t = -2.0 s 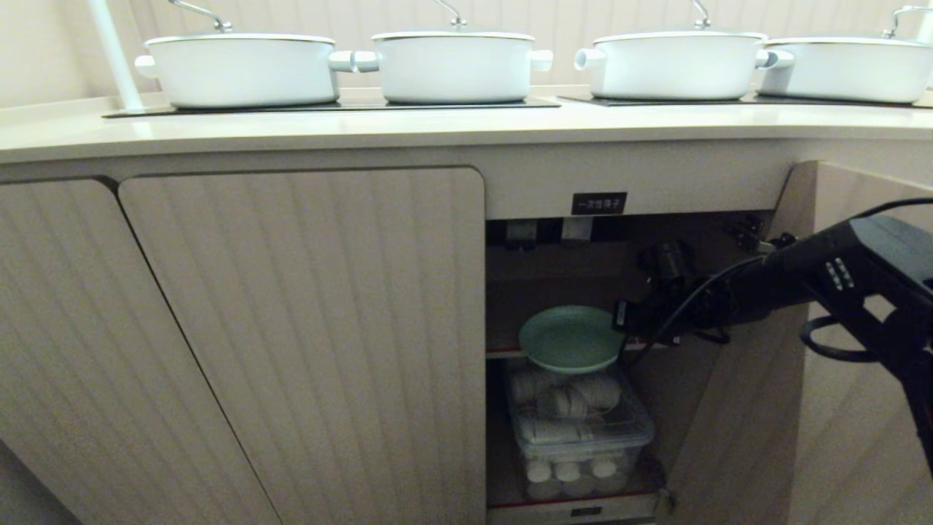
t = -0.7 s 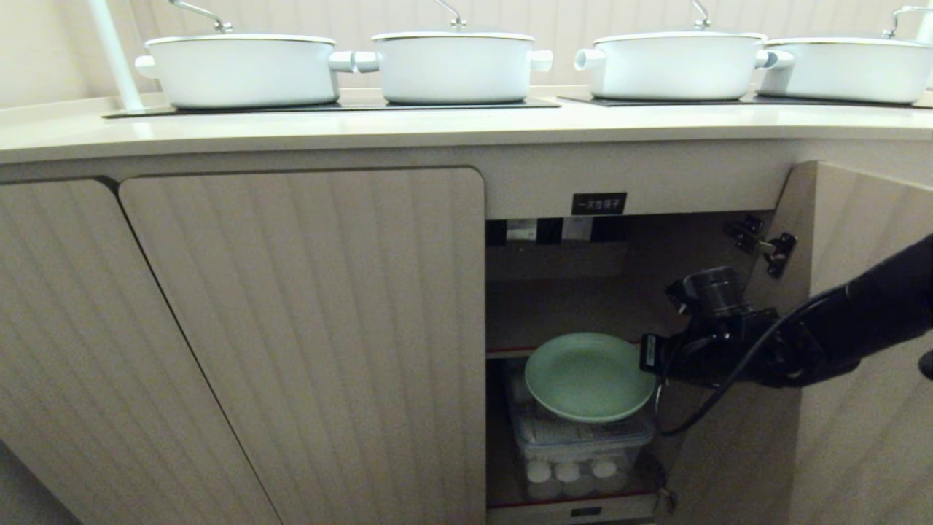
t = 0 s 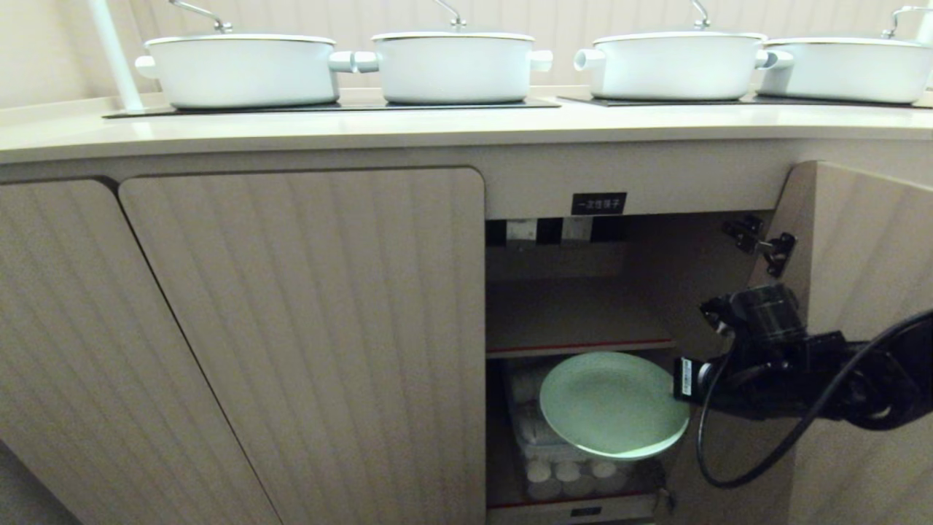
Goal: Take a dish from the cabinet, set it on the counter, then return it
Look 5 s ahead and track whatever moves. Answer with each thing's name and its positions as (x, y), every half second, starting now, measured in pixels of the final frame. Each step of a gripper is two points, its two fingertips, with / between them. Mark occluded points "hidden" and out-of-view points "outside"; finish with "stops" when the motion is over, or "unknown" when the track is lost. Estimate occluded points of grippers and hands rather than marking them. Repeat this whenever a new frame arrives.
green plate: (614, 404) (639, 440) (661, 473) (677, 500) (690, 516) (700, 523) (700, 524) (697, 524) (691, 524) stops
robot's right gripper: (677, 390)/(680, 391) (703, 418)/(707, 419) (733, 454)/(737, 455) (760, 490)/(764, 491) (777, 508)/(781, 509) outside outside outside outside outside outside

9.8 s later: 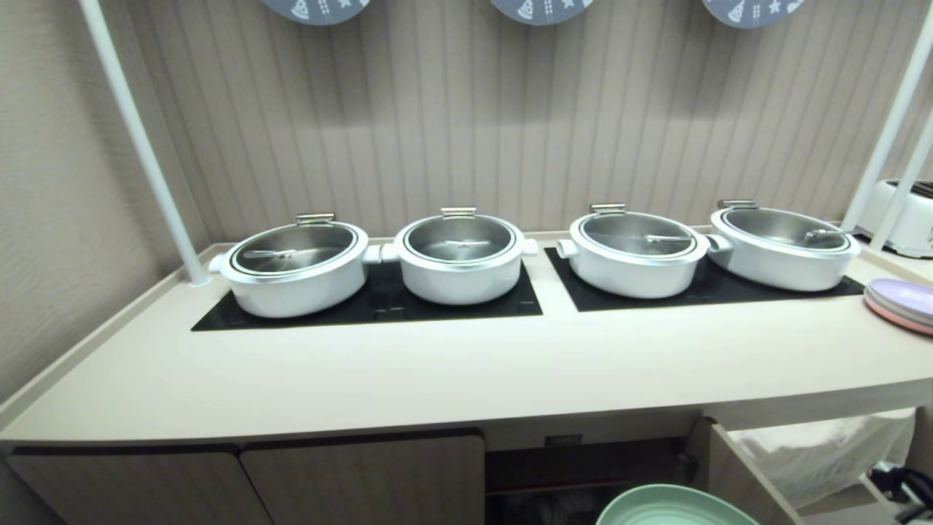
green plate: (684, 524) (683, 523) (682, 522) (682, 521) (682, 521) (682, 521) (682, 520) (680, 519) (675, 516) (667, 507) (656, 493)
robot's right gripper: outside outside outside outside outside outside outside outside (769, 524)/outside (759, 511)/(763, 511) (740, 487)/(744, 488)

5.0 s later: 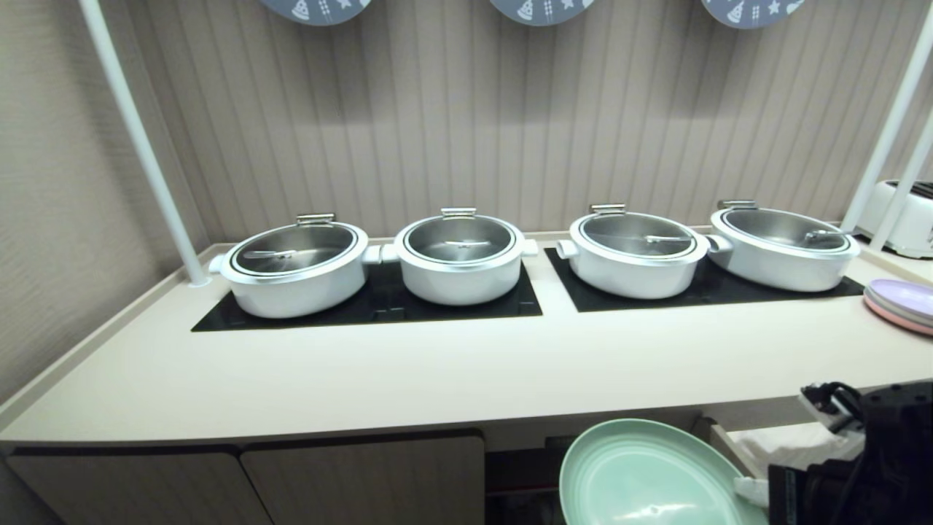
green plate: (656, 493) (647, 478) (637, 456) (622, 428) (608, 402) (600, 386) (589, 375) (580, 366) (573, 358) stops
robot's right gripper: (740, 487)/(744, 488) (720, 460)/(724, 461) (707, 441)/(711, 442) (687, 413)/(691, 414) (671, 393)/(674, 394) (661, 382)/(664, 384) (648, 377)/(651, 378) (635, 367)/(639, 369) (627, 360)/(630, 361) stops

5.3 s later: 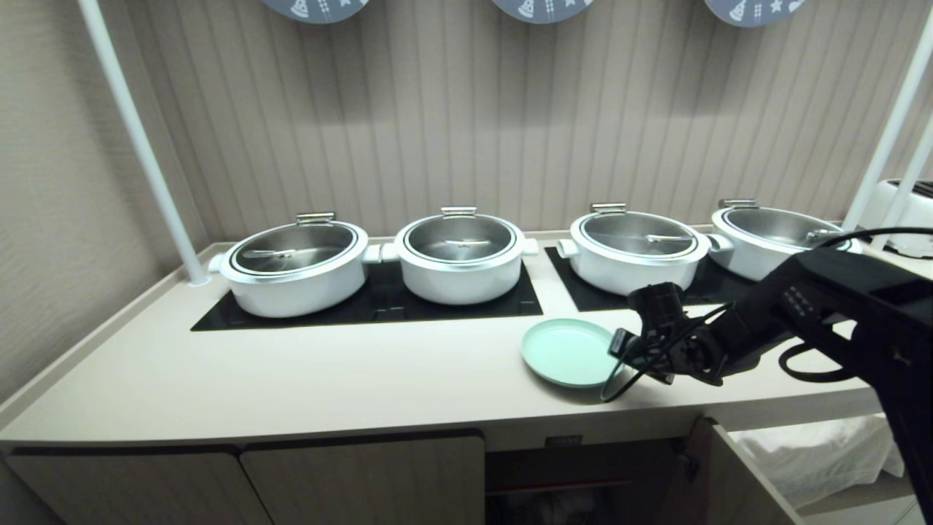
robot's right gripper: (624, 357)/(627, 358) (623, 358)/(626, 359) (623, 358)/(626, 359) (623, 359)/(626, 361) (613, 355)/(637, 366) (608, 343)/(647, 362) (603, 318)/(651, 331) (614, 308)/(667, 311) (643, 316)/(669, 316) (686, 340)/(688, 340) (752, 402)/(755, 402)

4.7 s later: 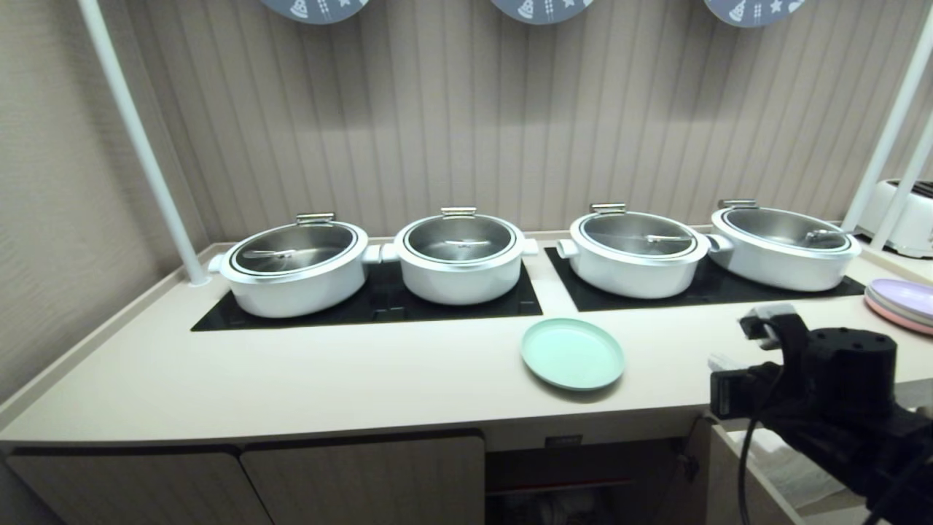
robot's right gripper: (715, 363)/(718, 363) (774, 414)/(777, 414) (837, 470)/(840, 469) outside outside outside stops

